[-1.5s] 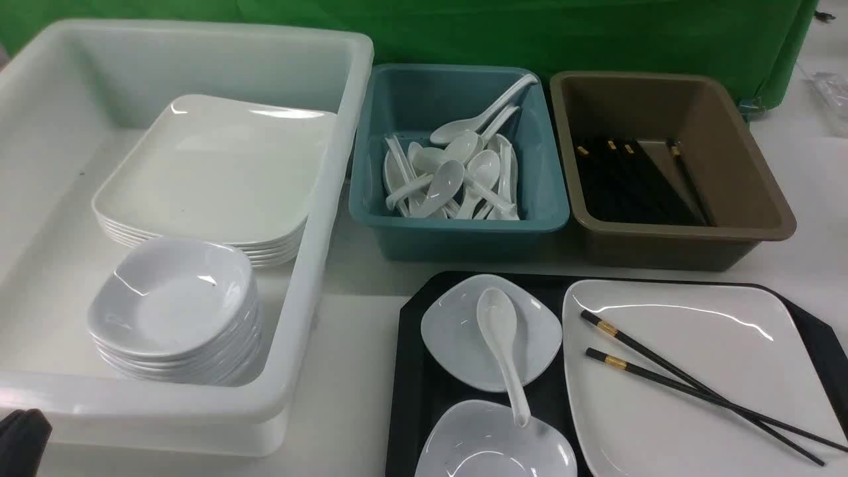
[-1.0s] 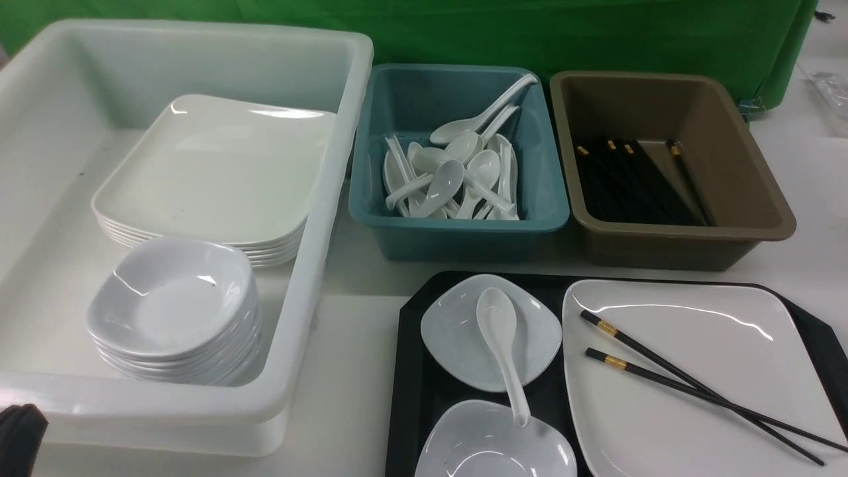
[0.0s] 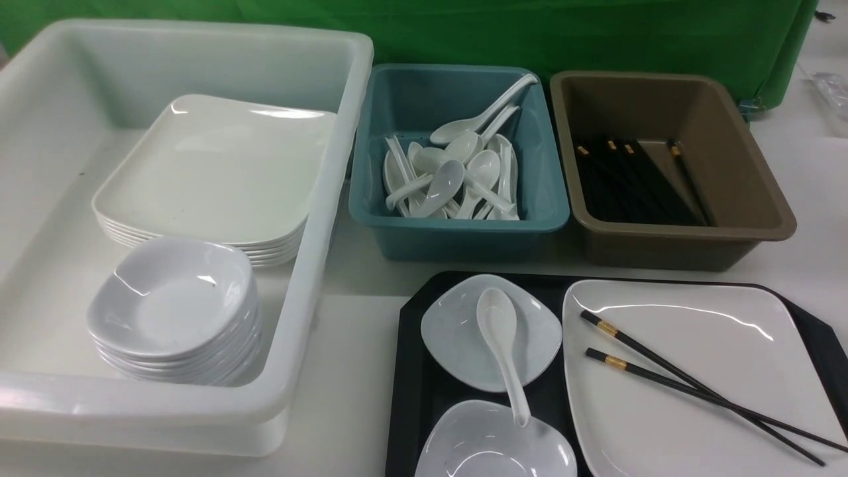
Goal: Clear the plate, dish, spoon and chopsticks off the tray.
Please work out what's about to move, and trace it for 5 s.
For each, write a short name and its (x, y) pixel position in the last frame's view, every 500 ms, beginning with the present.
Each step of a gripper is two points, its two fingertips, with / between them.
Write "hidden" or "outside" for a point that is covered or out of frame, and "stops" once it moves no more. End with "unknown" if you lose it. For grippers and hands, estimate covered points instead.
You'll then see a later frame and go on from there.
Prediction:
black chopstick with gold band: (701, 387) (701, 387) (701, 387) (701, 387) (699, 389) (693, 372) (673, 279) (653, 186) (650, 143) (673, 183) (689, 183)
black chopstick with gold band: (717, 400) (717, 400) (717, 400) (715, 401) (709, 403) (699, 385) (677, 289) (656, 193) (648, 147) (647, 184) (612, 184)
robot's left gripper: outside (125, 229)/(127, 230) (281, 365)/(281, 366) (300, 378)/(300, 378) (296, 383)/(297, 384) (298, 381)/(299, 382) (315, 349)/(316, 349) (319, 340)/(320, 340) (322, 331)/(324, 332) (370, 333)/(371, 334) (501, 338)/(514, 344)
robot's right gripper: outside outside (691, 322)/(718, 307) (603, 349)/(649, 317) (636, 345)/(668, 332) (644, 353)/(655, 348) (641, 152)/(654, 148) (635, 21)/(647, 19) (619, 86)/(646, 79) (718, 112)/(721, 111) outside

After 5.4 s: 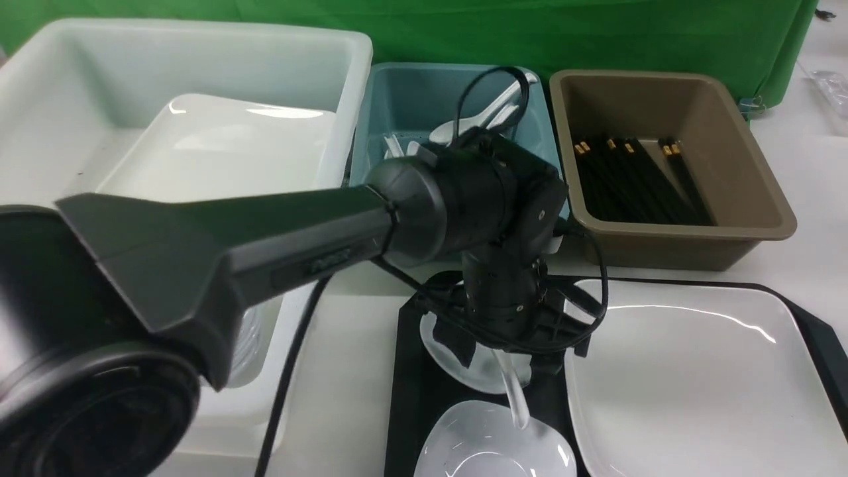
white soup spoon: (502, 347) (500, 364) (486, 183) (462, 179) (437, 175) hidden (437, 175) hidden (437, 175) stops
small white dish: (496, 458) (496, 458) (496, 458) (496, 458) (496, 458) (496, 458) (497, 458) (505, 417) (350, 258) (226, 200) (197, 248)
robot's left gripper: (476, 338)/(531, 358) (493, 342)/(510, 348) (476, 141)/(495, 144) (423, 99)/(461, 96) (441, 189)/(448, 191) (460, 378)/(465, 382) (441, 384)/(483, 422) (457, 390)/(460, 392) (310, 166)/(312, 167) (86, 254)/(88, 253) (4, 236)/(62, 223)

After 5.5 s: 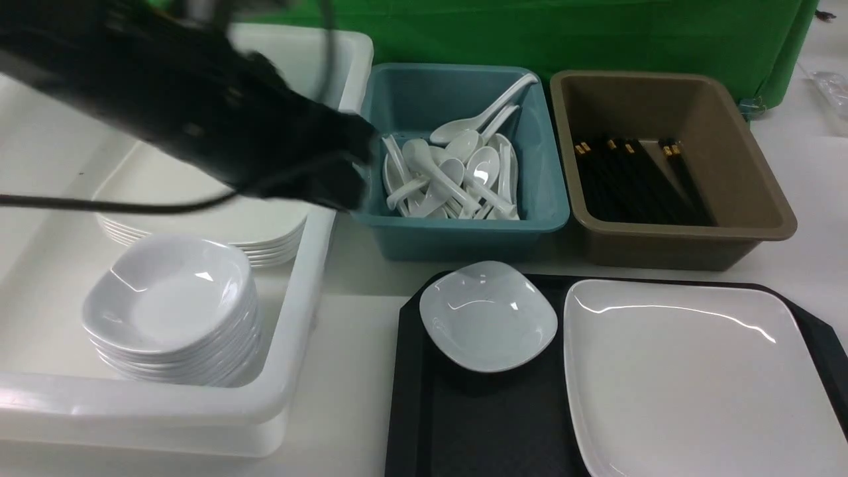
small white dish: (488, 317) (488, 317) (491, 319) (507, 330) (505, 364) (497, 284) (305, 275) (161, 266) (163, 289) stops
robot's left gripper: (337, 182)/(338, 182) (430, 278)/(463, 301) (432, 270)/(478, 302) (442, 301)/(469, 318) (445, 308)/(453, 313) (451, 212)/(453, 213) (136, 64)/(139, 65) (71, 249)/(74, 248) (13, 217)/(70, 215) (424, 243)/(425, 243) (539, 283)/(565, 291)

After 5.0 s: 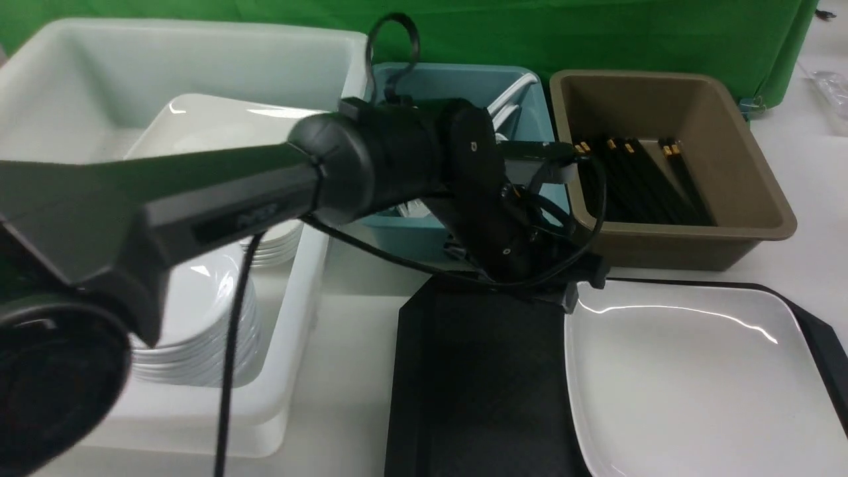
large white square plate: (702, 387) (705, 394) (708, 400) (680, 397) (608, 335) (518, 188) (304, 52) (170, 50) (187, 110) (211, 141) (214, 160)
robot's left gripper: (539, 283)/(565, 291) (555, 290)/(599, 305) (581, 301)/(596, 306) (582, 272)/(585, 273) (556, 195)/(557, 196) (465, 57)/(466, 57) outside outside (84, 116)/(86, 114) (75, 149)/(102, 130) (38, 141)/(89, 119)

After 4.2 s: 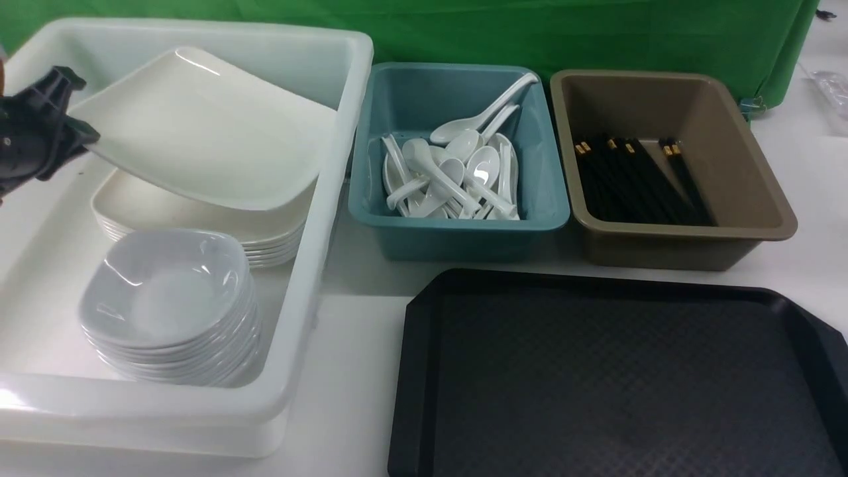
large white square plate: (209, 131) (212, 150) (215, 164) stops
robot's left gripper: (88, 133)/(91, 130) (46, 139)/(93, 115) (49, 159)/(99, 141) (202, 43)/(202, 43) (101, 266)/(101, 266) (112, 395)/(113, 395) (97, 387)/(98, 388) outside outside stops

